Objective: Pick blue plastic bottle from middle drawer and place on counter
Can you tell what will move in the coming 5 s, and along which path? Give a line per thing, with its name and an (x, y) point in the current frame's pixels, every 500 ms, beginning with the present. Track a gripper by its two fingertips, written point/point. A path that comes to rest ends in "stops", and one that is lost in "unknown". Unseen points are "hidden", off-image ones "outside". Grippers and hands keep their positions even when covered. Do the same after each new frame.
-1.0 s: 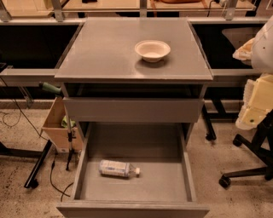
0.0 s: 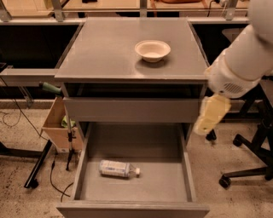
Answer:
robot gripper with yellow fingers: (201, 133)/(196, 129) (164, 146)/(160, 143) (131, 147)/(128, 144) (130, 146)/(127, 143) (128, 146)/(125, 143) (120, 159)/(117, 155) (113, 172)/(113, 166) (103, 177)/(105, 169) (97, 181)/(101, 171) (98, 177)/(102, 167) (99, 175)/(103, 164)

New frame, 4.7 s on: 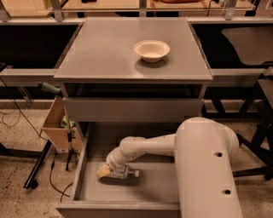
clear plastic bottle with blue label: (117, 171) (118, 171) (121, 163) (128, 144) (131, 113) (128, 80) (116, 58) (105, 49) (99, 52) (102, 54) (107, 55)
robot gripper with yellow fingers: (99, 176)/(102, 166) (99, 174)/(103, 164) (102, 165)/(105, 155) (107, 148)/(109, 137) (109, 120)/(109, 108) (104, 90)/(103, 76) (91, 68)/(91, 54) (80, 57)/(81, 44) (76, 56)/(78, 44) (80, 56)/(82, 44) (85, 57)/(87, 45)

